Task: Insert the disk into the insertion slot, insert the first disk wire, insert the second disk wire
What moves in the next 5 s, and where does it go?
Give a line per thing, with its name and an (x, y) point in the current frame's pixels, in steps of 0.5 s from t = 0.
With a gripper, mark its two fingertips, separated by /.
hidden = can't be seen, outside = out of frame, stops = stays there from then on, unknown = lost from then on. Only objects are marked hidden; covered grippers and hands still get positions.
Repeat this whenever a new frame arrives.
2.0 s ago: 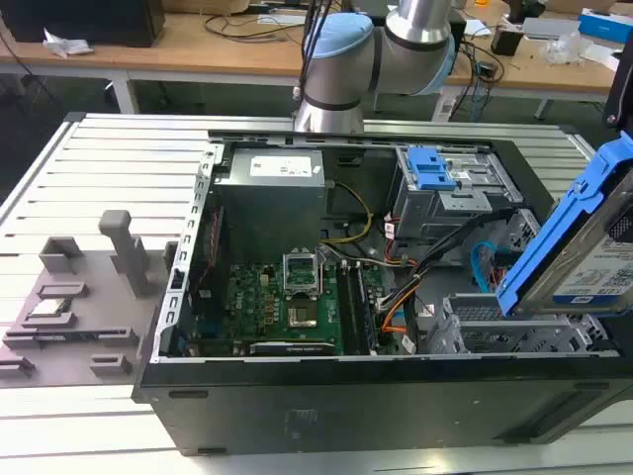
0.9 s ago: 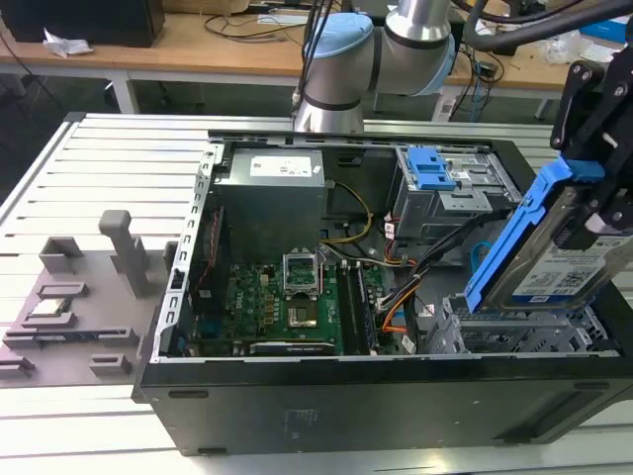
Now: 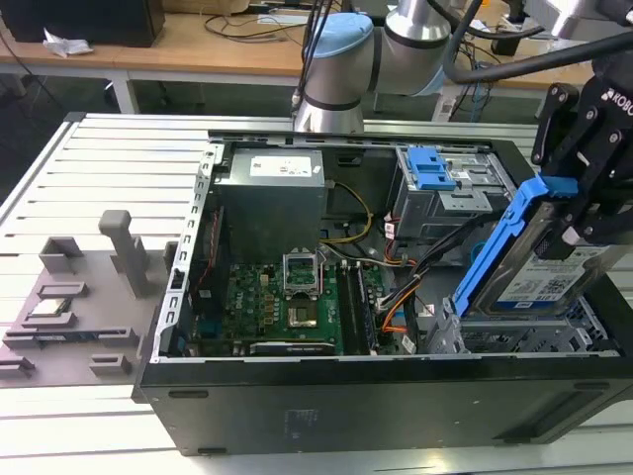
hard disk in blue caddy: (545, 250) (541, 254) (539, 257) (538, 259) (537, 260) (536, 262) (535, 263) (535, 264) (534, 265) (508, 309) (493, 335)
black two-finger gripper: (547, 255)/(545, 240) (540, 261)/(538, 246) (537, 266)/(535, 251) (534, 269)/(532, 254) (533, 271)/(531, 256) (532, 273)/(530, 258) (530, 275)/(528, 260) (530, 276)/(528, 261) (528, 277)/(526, 262) (526, 273)/(523, 258) (524, 267)/(521, 258)

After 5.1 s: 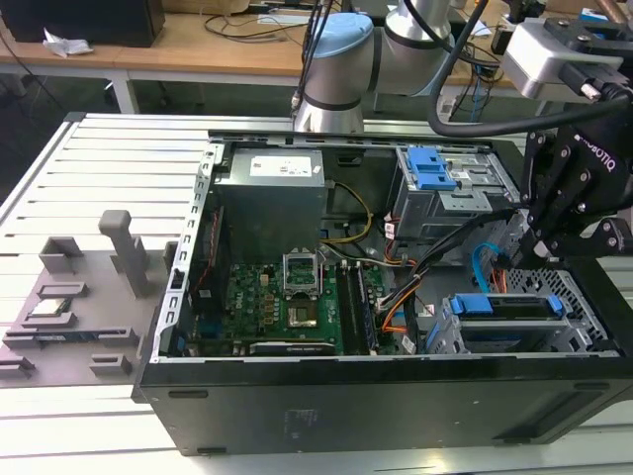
black two-finger gripper: (523, 265)/(521, 259) (523, 265)/(521, 259) (525, 268)/(523, 261) (527, 272)/(525, 265) (531, 261)/(529, 254) (535, 250)/(532, 243) (530, 252)/(527, 245) (529, 256)/(525, 246) (529, 261)/(524, 246) (525, 264)/(520, 248) (522, 266)/(517, 250)

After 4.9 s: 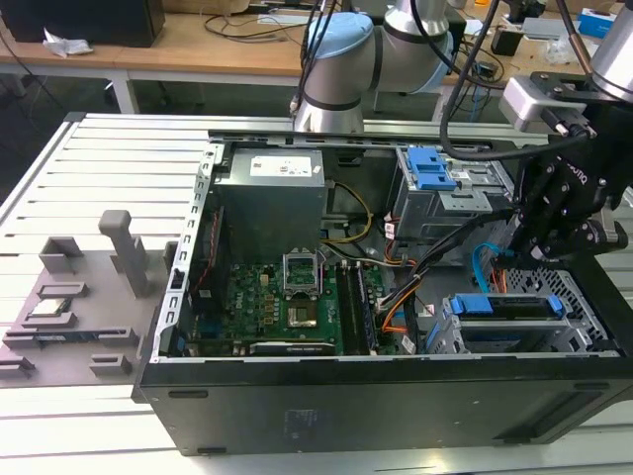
red-orange power cable with black plug: (505, 271) (505, 271) (505, 271) (505, 271) (507, 273) (509, 277) (511, 280) stops
black two-finger gripper: (522, 266)/(517, 248) (521, 263)/(518, 254) (521, 263)/(519, 257) (521, 263)/(519, 257) (523, 271)/(521, 265) (527, 282)/(525, 276) (530, 293)/(528, 287) (531, 299)/(529, 293) (530, 302)/(528, 296) stops

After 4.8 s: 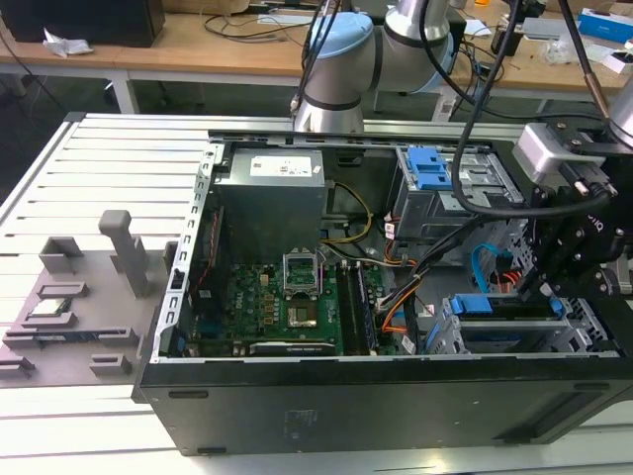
black two-finger gripper: (528, 304)/(526, 298) (529, 307)/(526, 293) (538, 295)/(534, 279) (543, 288)/(538, 270) (544, 282)/(539, 265) (545, 276)/(540, 259) (541, 272)/(536, 255) (532, 268)/(528, 251) (524, 264)/(519, 247) (516, 262)/(511, 245) (509, 264)/(504, 247)

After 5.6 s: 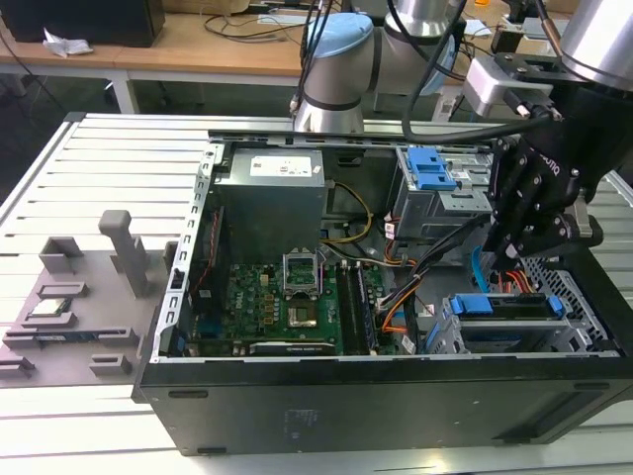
blue SATA data cable: (485, 262) (485, 262) (485, 263) (486, 264) (487, 267) (489, 270) (492, 272) stops
black two-finger gripper: (500, 267)/(497, 250) (499, 265)/(497, 256) (499, 266)/(497, 260) (500, 269)/(498, 263) (502, 278)/(500, 272) (504, 287)/(502, 281) (507, 296)/(505, 290) (507, 299)/(505, 293) (507, 302)/(505, 296) stops

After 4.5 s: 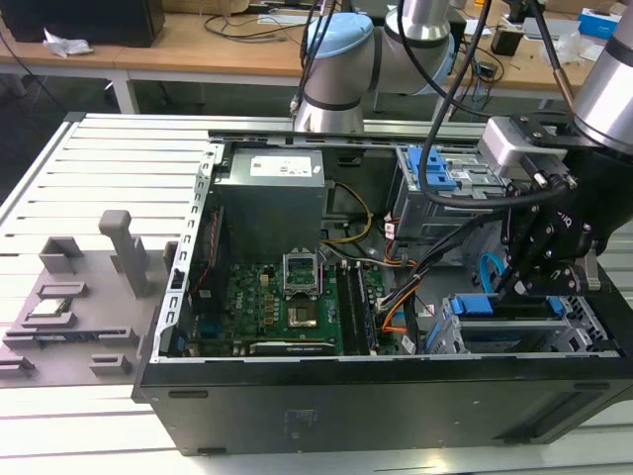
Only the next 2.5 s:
black two-finger gripper: (506, 305)/(504, 299) (508, 304)/(506, 295) (510, 303)/(507, 290) (512, 300)/(508, 284) (515, 286)/(512, 271) (518, 275)/(515, 260)

